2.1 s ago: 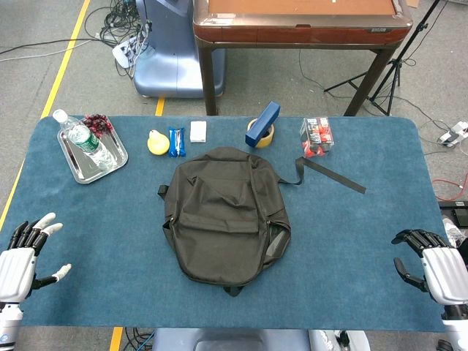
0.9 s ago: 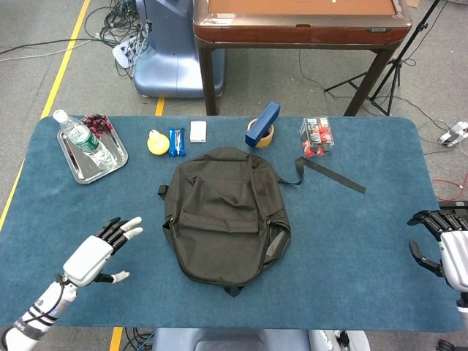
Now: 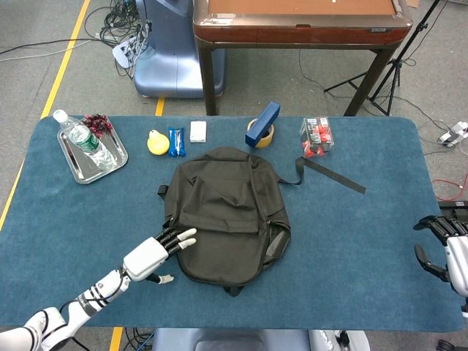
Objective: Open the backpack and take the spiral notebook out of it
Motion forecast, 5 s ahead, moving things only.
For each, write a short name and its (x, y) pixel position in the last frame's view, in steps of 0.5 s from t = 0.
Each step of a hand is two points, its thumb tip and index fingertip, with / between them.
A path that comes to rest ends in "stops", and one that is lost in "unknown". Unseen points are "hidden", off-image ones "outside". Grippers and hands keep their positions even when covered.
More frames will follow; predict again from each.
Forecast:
left robot hand: (173, 278)/(195, 241) (186, 276)/(207, 237) (196, 268)/(213, 233) (193, 258)/(204, 245) (187, 246)/(197, 241) (186, 219)/(193, 209) (195, 198)/(198, 184) (191, 187)/(197, 177) (194, 181)/(199, 170) (195, 178)/(201, 168) (191, 176)/(198, 166)
right robot hand: (417, 246)/(414, 228) (422, 248)/(420, 230) (425, 248)/(423, 230) (421, 247)/(419, 230) (418, 247)/(415, 230) (382, 253)/(377, 237) (332, 267)/(322, 253) (292, 269)/(279, 255) (266, 261)/(253, 249) (246, 251)/(232, 244) (238, 246)/(224, 238)

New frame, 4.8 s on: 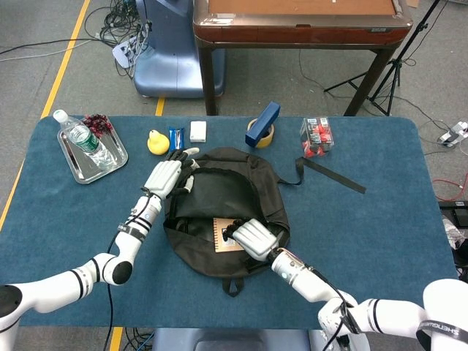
brown spiral notebook: (238, 225) (238, 225) (238, 225) (238, 225) (238, 225) (236, 223) (233, 219) (231, 214) (229, 210) stops
left robot hand: (192, 176)/(199, 167) (190, 175)/(197, 166) (189, 176)/(195, 166) (186, 176)/(192, 166) (185, 175)/(192, 165) (185, 175)/(191, 165) (183, 175)/(189, 164) (184, 175)/(189, 164) (185, 176)/(190, 164) stops
right robot hand: (238, 246)/(224, 239) (237, 244)/(224, 236) (240, 241)/(227, 229) (243, 240)/(224, 223) (245, 240)/(226, 223) (241, 241)/(222, 224) (236, 236)/(217, 220) (234, 231)/(216, 216) (231, 227)/(220, 217) stops

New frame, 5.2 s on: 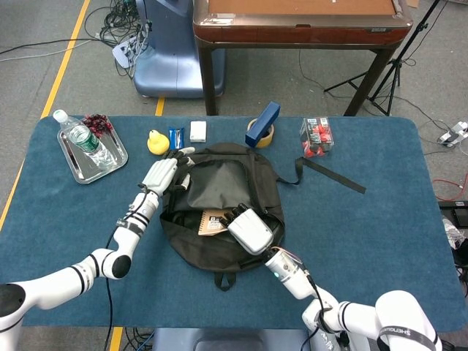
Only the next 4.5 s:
brown spiral notebook: (226, 212) (230, 217) (269, 220) (315, 204) (325, 196) (312, 189) (292, 178) (282, 192) (279, 204) (279, 204)
left robot hand: (189, 174)/(195, 164) (188, 174)/(195, 164) (186, 180)/(193, 170) (180, 205)/(182, 164) (149, 209)/(145, 167) (125, 207)/(115, 165) (127, 210)/(118, 168) (124, 209)/(115, 167) (110, 211)/(99, 168) (91, 216)/(78, 171)
right robot hand: (229, 227)/(220, 220) (241, 229)/(232, 225) (288, 224)/(283, 216) (330, 205)/(326, 196) (335, 195)/(331, 186) (319, 190)/(315, 181) (292, 181)/(286, 172) (278, 198)/(266, 177) (303, 211)/(294, 186) (338, 216)/(337, 208)

